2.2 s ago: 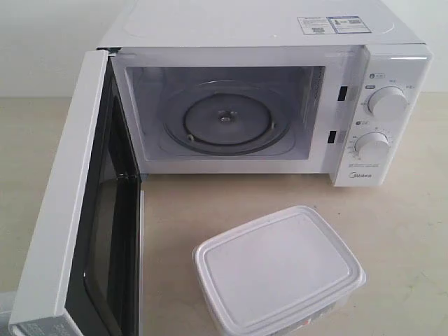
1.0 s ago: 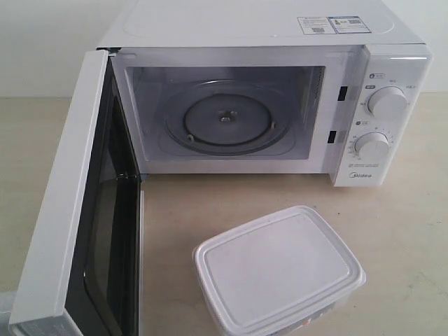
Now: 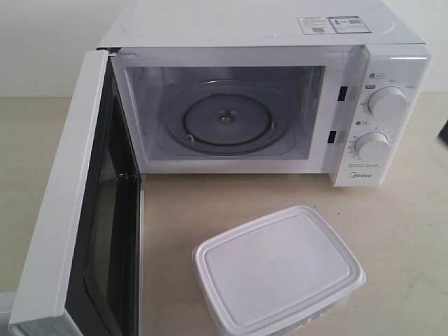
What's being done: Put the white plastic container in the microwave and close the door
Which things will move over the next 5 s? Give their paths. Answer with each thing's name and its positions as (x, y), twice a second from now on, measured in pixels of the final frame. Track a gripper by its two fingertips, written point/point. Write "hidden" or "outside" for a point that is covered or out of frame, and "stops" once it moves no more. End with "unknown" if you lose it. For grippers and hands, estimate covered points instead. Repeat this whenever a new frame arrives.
white plastic container: (279, 274) (279, 274) (279, 274) (275, 273) (254, 263) (241, 246) (239, 213) (239, 179) (232, 160) (225, 137) (222, 113)
robot's right gripper: (444, 132)/(444, 132) (348, 280)/(350, 283) (317, 280)/(334, 311) (297, 295)/(315, 327) (295, 293)/(296, 295) (283, 266)/(284, 268) (288, 236)/(288, 238) (292, 209)/(293, 211) (264, 191)/(265, 193) (250, 154)/(251, 157) (235, 124)/(235, 126)

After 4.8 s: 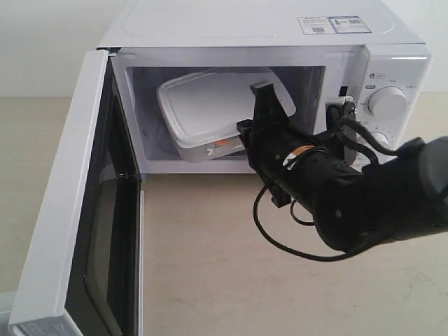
white plastic container: (225, 115) (219, 110) (225, 99) (223, 106) (223, 108) (224, 105) stops
robot's right gripper: (243, 127)/(243, 129) (232, 120)/(232, 122) (235, 104)/(236, 106) (221, 99)/(227, 118) (195, 124)/(195, 124) (222, 119)/(222, 119) (217, 126)/(217, 126) (232, 172)/(232, 172) (232, 176)/(232, 176) (286, 183)/(286, 183) outside

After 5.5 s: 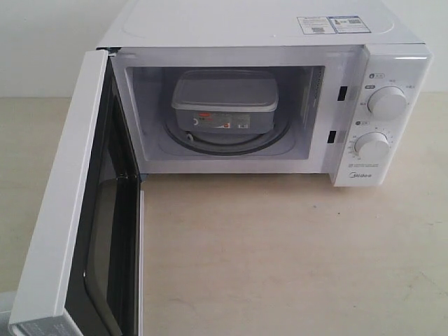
robot's left gripper: outside outside outside outside outside outside outside outside outside outside (38, 152)/(40, 152)

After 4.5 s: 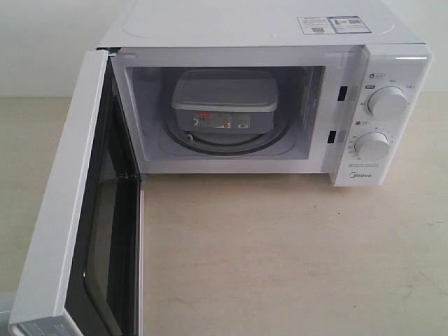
white microwave door: (84, 210) (84, 210) (138, 209) (186, 200) (199, 196) (199, 196) (199, 196) (205, 190) (222, 172) (233, 152) (232, 128)
robot's left gripper: outside (33, 152)/(35, 152) (89, 134)/(90, 134) (96, 115)/(98, 114) (80, 87)/(81, 86) (55, 47)/(56, 47) (54, 47)/(55, 46) (66, 128)/(67, 128) (159, 140)/(160, 140) (177, 94)/(178, 93) (96, 15)/(98, 15)
robot's right gripper: outside outside outside outside outside outside outside outside outside outside (418, 104)/(418, 104)

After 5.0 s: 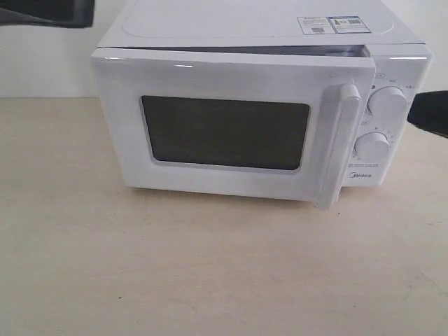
white microwave door: (232, 127) (233, 130) (233, 131) (232, 129) (228, 120) stops
robot's left gripper: (87, 9)/(89, 8) outside (21, 30)/(22, 30) (21, 38)/(22, 38) (21, 39)/(22, 39) (21, 39)/(22, 39) outside outside stops
robot's right gripper: (417, 102)/(417, 102) (345, 98)/(345, 98) (326, 85)/(326, 85) (313, 81)/(313, 81) (302, 63)/(302, 63) (307, 45)/(307, 45) (367, 15)/(367, 15) outside outside stops

